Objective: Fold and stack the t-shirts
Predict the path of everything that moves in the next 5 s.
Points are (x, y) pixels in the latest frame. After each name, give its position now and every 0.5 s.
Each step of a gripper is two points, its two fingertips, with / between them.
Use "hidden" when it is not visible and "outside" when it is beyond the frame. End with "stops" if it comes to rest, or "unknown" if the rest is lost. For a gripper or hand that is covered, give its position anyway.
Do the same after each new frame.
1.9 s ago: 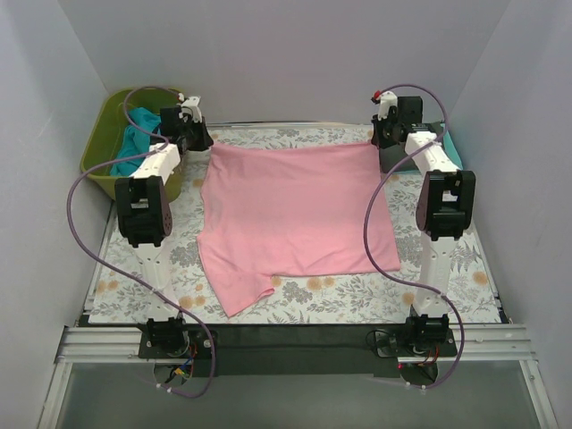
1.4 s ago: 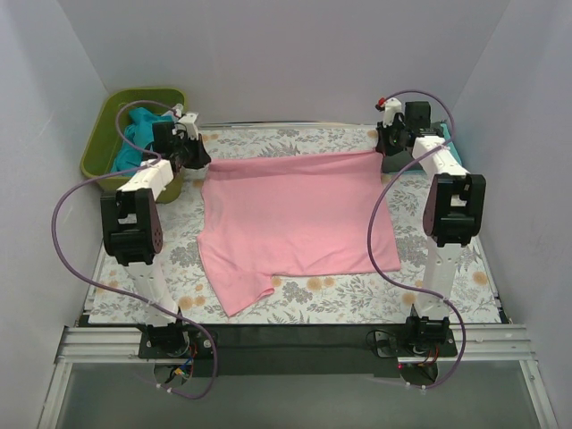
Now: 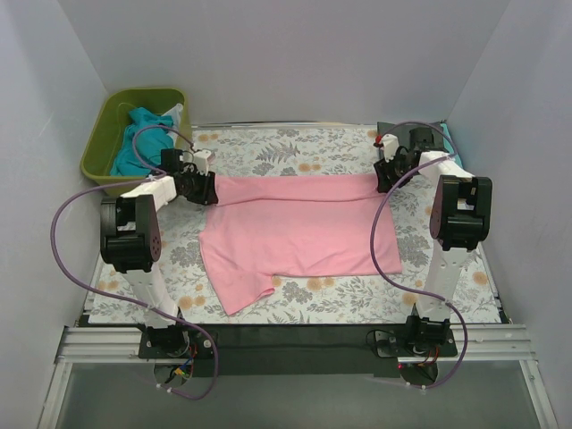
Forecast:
robot's left gripper: (211, 198)/(218, 200) (215, 171)/(223, 173) (221, 185)/(229, 187) (226, 189)/(228, 190) (225, 223)/(230, 227) (238, 187)/(247, 193) (267, 206)/(274, 211) (233, 189)/(241, 193) (221, 196)/(230, 199) (217, 213)/(225, 215) (219, 197)/(228, 198)
robot's right gripper: (379, 190)/(389, 183) (378, 176)/(386, 171) (375, 184)/(384, 178) (376, 184)/(384, 178) (376, 186)/(384, 180) (376, 186)/(383, 181) (381, 188)/(385, 185) (380, 188)/(387, 183) (372, 190)/(376, 186) (377, 196)/(380, 193) (366, 187)/(371, 183)

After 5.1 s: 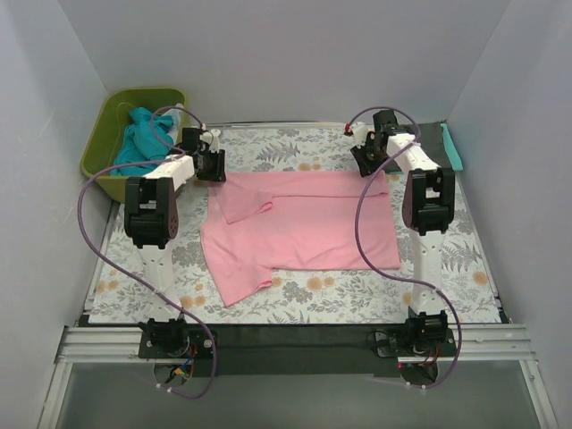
pink t-shirt: (291, 226) (290, 220) (290, 220) (290, 220) (290, 220) (290, 220) (290, 221) (290, 223) (295, 214) (296, 209) (296, 208)
robot's left gripper: (216, 179)/(224, 180) (217, 165)/(234, 169) (212, 219)/(225, 228) (209, 244)/(219, 254) (210, 251)/(218, 262) (211, 263)/(215, 270) (210, 267)/(212, 269) (207, 263)/(208, 265) (206, 225)/(208, 226) (209, 211)/(211, 212) (211, 210)/(212, 212)
robot's right gripper: (361, 176)/(366, 172) (359, 182)/(373, 169) (378, 243)/(386, 231) (381, 270)/(386, 258) (385, 265)/(390, 254) (388, 260)/(389, 257) (390, 259)/(391, 257) (396, 258)/(397, 257) (394, 233)/(394, 232) (388, 213)/(388, 212) (384, 210)/(384, 208)

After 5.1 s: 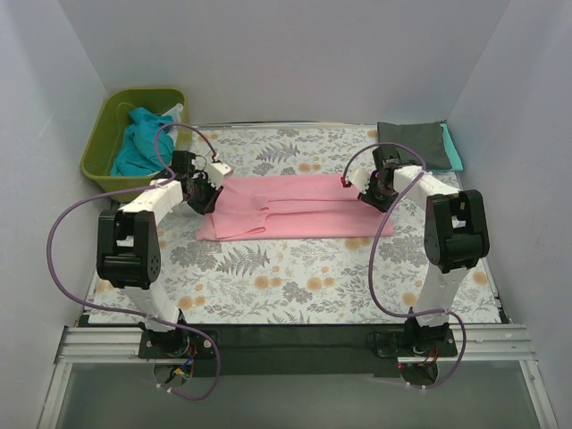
pink t-shirt: (296, 208) (296, 208) (296, 208) (296, 208) (296, 208) (296, 208) (296, 208) (296, 209) (297, 211) (299, 220) (301, 229)
robot's left gripper: (210, 208)/(214, 210) (211, 204)/(221, 214) (220, 232)/(227, 241) (217, 232)/(221, 237) (220, 221)/(221, 223) (223, 181)/(225, 182) (216, 175)/(226, 180) (214, 209)/(224, 210) (213, 221)/(221, 221) (228, 223)/(237, 224) (231, 207)/(238, 207)
robot's right gripper: (382, 211)/(385, 204) (380, 197)/(389, 185) (376, 212)/(384, 201) (376, 212)/(384, 201) (376, 212)/(384, 201) (377, 213)/(386, 202) (371, 213)/(379, 204) (364, 197)/(369, 192) (371, 215)/(373, 212) (370, 248)/(373, 244) (364, 249)/(366, 247)

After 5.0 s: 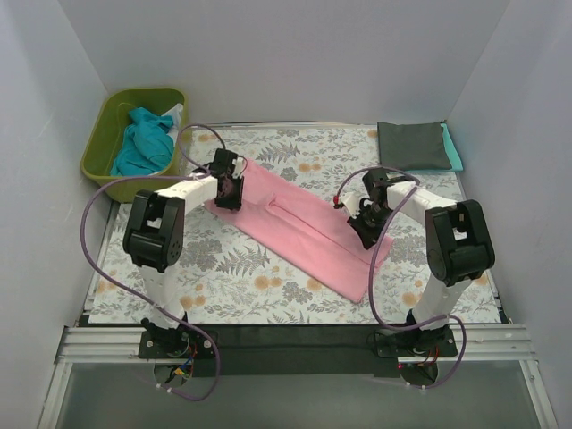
pink t-shirt: (301, 229) (296, 228) (291, 226) (287, 220) (286, 210) stops
robot's left gripper: (231, 207)/(238, 207) (251, 170)/(261, 172) (253, 185)/(260, 186) (263, 177)/(269, 178) (265, 162)/(278, 165) (238, 179)/(249, 191) (240, 272)/(243, 288) (243, 277)/(243, 291) (251, 276)/(250, 290) (256, 280)/(255, 286) (255, 280)/(254, 283)
robot's right gripper: (364, 249)/(366, 247) (325, 277)/(327, 273) (324, 266)/(326, 263) (310, 270)/(311, 268) (306, 255)/(311, 244) (327, 273)/(328, 258) (326, 289)/(323, 273) (322, 289)/(318, 278) (319, 282)/(318, 280) stops

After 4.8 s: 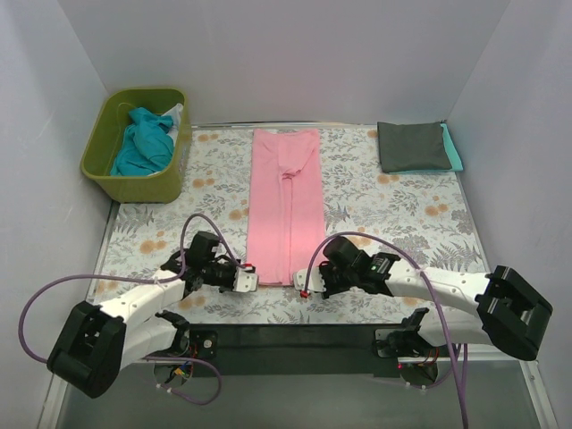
pink t-shirt: (286, 210) (286, 203) (286, 195) (287, 187) (286, 182) (286, 182) (286, 182) (287, 187) (290, 209) (292, 227) (292, 227)
robot's left gripper: (255, 280)/(254, 283) (259, 271)/(258, 274) (256, 226)/(257, 228) (257, 194)/(258, 196) (257, 181)/(257, 184) (243, 152)/(251, 164) (251, 196)/(258, 203) (258, 213)/(263, 216) (258, 252)/(262, 255) (251, 250)/(256, 263) (249, 265)/(251, 282)
robot's right gripper: (323, 282)/(322, 280) (325, 271)/(325, 269) (326, 230)/(325, 228) (320, 196)/(320, 194) (315, 181)/(315, 178) (320, 168)/(323, 152) (312, 194)/(314, 189) (311, 216)/(313, 212) (320, 253)/(322, 249) (333, 262)/(336, 251) (328, 282)/(328, 268)

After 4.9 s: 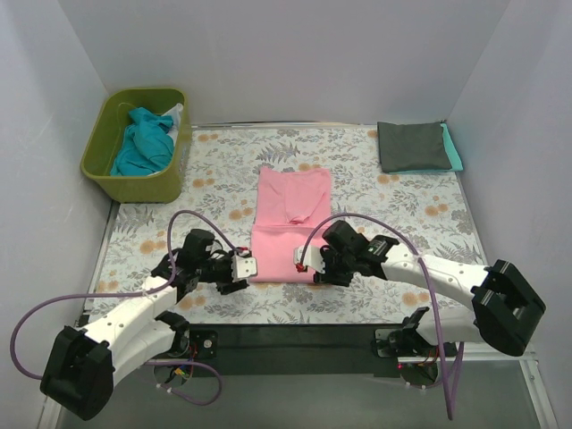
pink t-shirt: (292, 227) (292, 227) (292, 229) (292, 231) (292, 228) (292, 218) (293, 213) (291, 231) (287, 261) (285, 273) (285, 273)
robot's left gripper: (248, 267)/(250, 284) (255, 269)/(255, 281) (256, 274)/(256, 283) (256, 277)/(255, 280) (253, 254)/(254, 257) (254, 197)/(255, 199) (260, 198)/(261, 200) (255, 238)/(256, 240) (241, 241)/(246, 251) (262, 239)/(264, 257) (281, 249)/(281, 265)
robot's right gripper: (329, 281)/(329, 268) (330, 291)/(328, 278) (327, 283)/(327, 279) (331, 287)/(331, 285) (338, 259)/(338, 257) (332, 217)/(332, 215) (329, 202)/(330, 201) (326, 241)/(326, 240) (326, 253)/(327, 241) (291, 231)/(293, 225) (285, 240)/(286, 237)

